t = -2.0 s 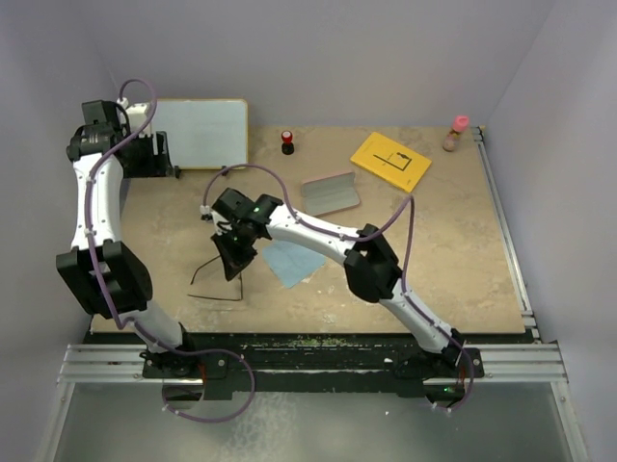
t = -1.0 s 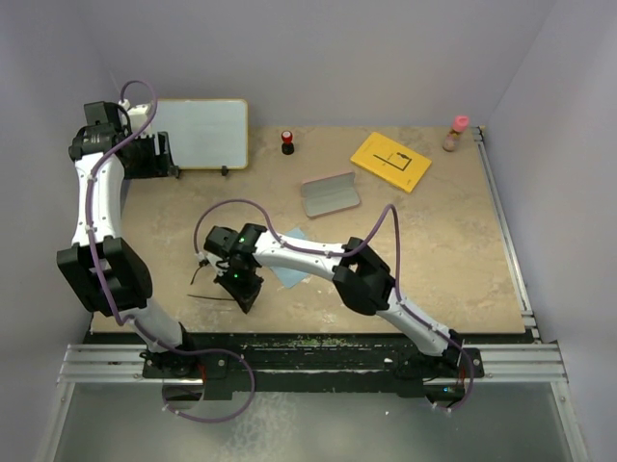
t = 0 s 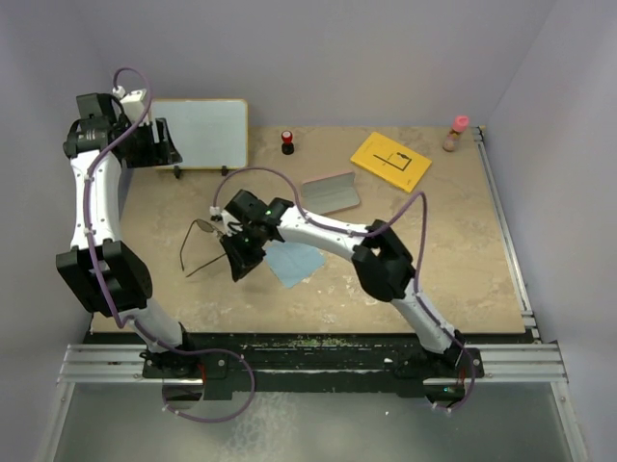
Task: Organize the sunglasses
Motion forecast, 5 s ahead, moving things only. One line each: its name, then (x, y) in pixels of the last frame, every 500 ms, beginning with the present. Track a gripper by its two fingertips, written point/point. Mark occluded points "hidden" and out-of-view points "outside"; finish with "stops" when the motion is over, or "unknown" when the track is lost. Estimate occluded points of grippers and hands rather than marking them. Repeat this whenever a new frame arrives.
light blue cleaning cloth: (293, 258) (293, 258) (293, 258) (293, 258) (293, 258) (295, 261) (299, 267) stops
robot's left gripper: (159, 160)/(181, 158) (203, 162)/(224, 166) (206, 169)/(227, 172) (209, 170)/(229, 173) (210, 170)/(231, 173) (213, 171)/(234, 174) (230, 174)/(249, 179) (233, 188)/(253, 194) (238, 194)/(257, 200) stops
robot's right gripper: (236, 276)/(239, 275) (299, 243)/(310, 241) (316, 257)/(331, 255) (316, 262)/(328, 260) (315, 261)/(323, 260) (317, 262)/(317, 262) (311, 293)/(322, 293) (317, 258)/(332, 260) (317, 242)/(329, 242) (311, 245)/(324, 245) (307, 251)/(317, 251)

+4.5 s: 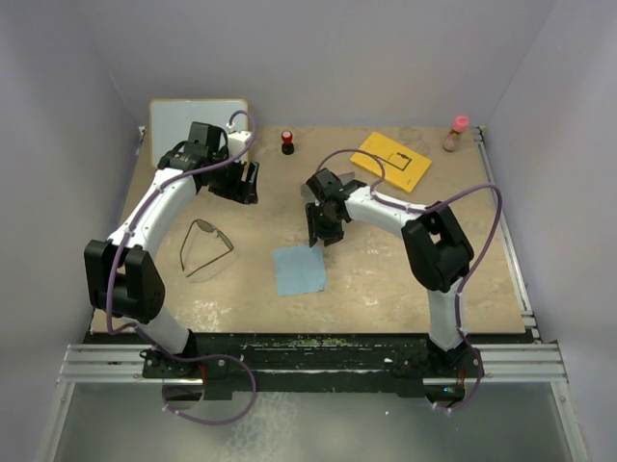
robot's left gripper: (237, 194)/(257, 200) (236, 194)/(256, 200) (236, 195)/(256, 201) (236, 195)/(256, 201) (236, 195)/(256, 201) (252, 209)/(269, 220) (255, 228)/(271, 239) (266, 234)/(282, 246) (264, 238)/(281, 250) (272, 243)/(289, 254) (284, 249)/(284, 249)

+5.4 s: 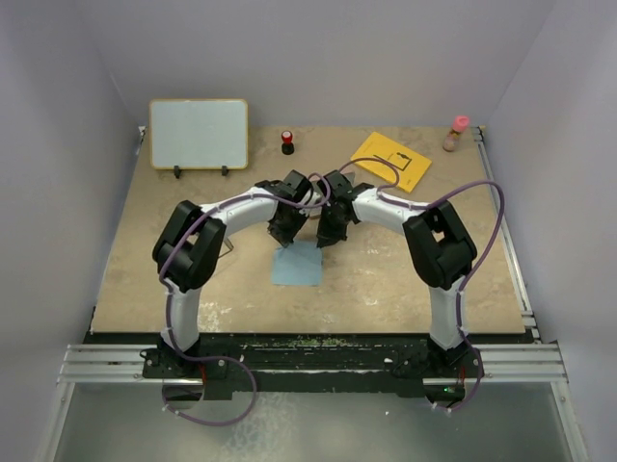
light blue cleaning cloth: (297, 264) (296, 261) (296, 259) (295, 258) (294, 256) (293, 255) (292, 253) (292, 247) (294, 241) stops
robot's left gripper: (286, 246)/(286, 246) (287, 246)/(287, 246) (285, 241)/(285, 241) (280, 237)/(282, 239) (274, 233)/(277, 235) (276, 234)/(276, 234) (277, 232)/(277, 232) (279, 226)/(279, 226) (272, 221)/(272, 221) stops
robot's right gripper: (319, 246)/(319, 246) (320, 244)/(320, 244) (319, 242)/(319, 242) (318, 242)/(318, 242) (316, 242)/(316, 242) (316, 241)/(316, 241) (315, 239)/(315, 239) (311, 228)/(311, 228) (312, 223)/(312, 223) stops

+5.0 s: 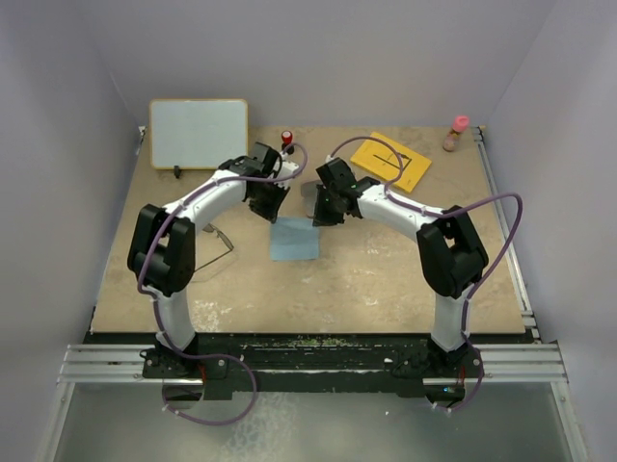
light blue cleaning cloth: (294, 240) (294, 241) (294, 242) (294, 242) (294, 242) (296, 242) (296, 242) (295, 242) (295, 242) (308, 252) (331, 265)
robot's left gripper: (275, 221)/(275, 221) (274, 219)/(274, 219) (271, 228)/(271, 228) (270, 226)/(270, 226) (269, 228)/(269, 228) (263, 222)/(263, 222) (256, 219)/(256, 219) (248, 216)/(248, 216) stops
robot's right gripper: (315, 223)/(315, 223) (317, 225)/(317, 225) (317, 227)/(317, 227) (319, 231)/(319, 231) (314, 223)/(314, 223) (323, 220)/(331, 222) (302, 249)/(311, 248) (303, 255)/(317, 254) (306, 255)/(314, 255) (323, 258)/(323, 258) (362, 277)/(362, 277)

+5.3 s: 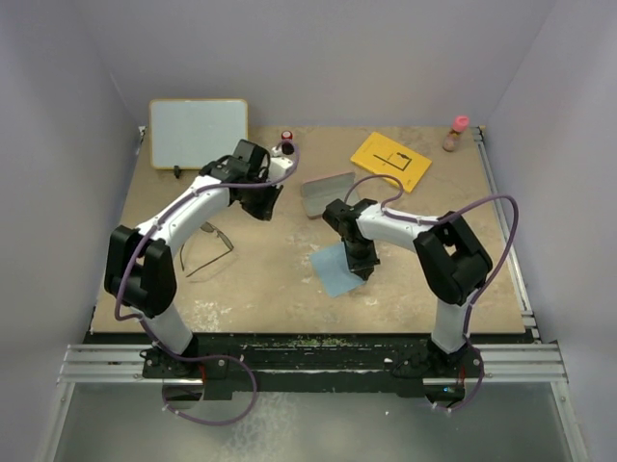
robot's left gripper: (269, 217)/(270, 218) (299, 204)/(308, 211) (335, 222)/(342, 232) (345, 234)/(351, 247) (352, 236)/(358, 249) (350, 235)/(357, 249) (348, 237)/(356, 250) (345, 241)/(352, 250) (348, 245)/(348, 245) (345, 245)/(345, 245) (332, 241)/(332, 241)
robot's right gripper: (366, 277)/(366, 277) (366, 275)/(376, 275) (367, 275)/(376, 276) (366, 275)/(380, 280) (367, 273)/(381, 279) (369, 276)/(383, 282) (369, 276)/(383, 282) (370, 277)/(384, 283) (369, 277)/(382, 283) (370, 275)/(374, 276) (364, 268)/(375, 272)

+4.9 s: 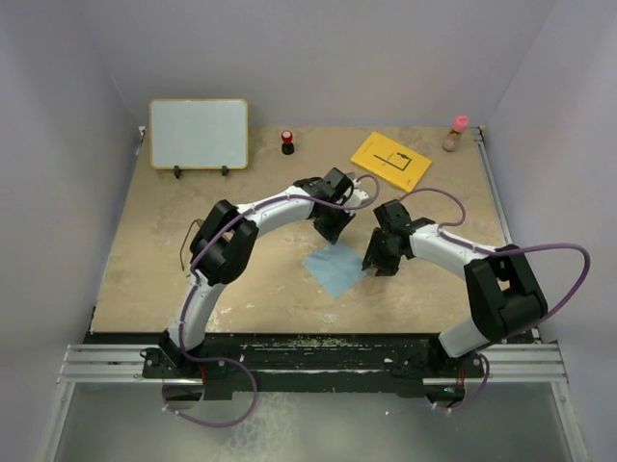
light blue cleaning cloth: (335, 269) (333, 269) (332, 267) (332, 255) (333, 245) (333, 245) (333, 246) (333, 247) (332, 247) (331, 245) (329, 243)
robot's left gripper: (334, 242)/(334, 242) (332, 242)/(332, 242) (331, 242)/(331, 242) (315, 228)/(315, 228) (313, 221)/(313, 221) (314, 221)/(319, 224) (315, 224)/(326, 230) (319, 222)/(330, 228) (328, 228)/(328, 228) (318, 222)/(318, 222) (319, 222)/(319, 222)
robot's right gripper: (364, 268)/(376, 273) (354, 261)/(364, 265) (357, 261)/(357, 261) (352, 231)/(352, 231) (351, 228)/(351, 228) (350, 231)/(350, 231) (351, 231)/(351, 231) (352, 231)/(352, 231) (352, 232)/(352, 232) (351, 229)/(351, 229) (351, 226)/(351, 226)

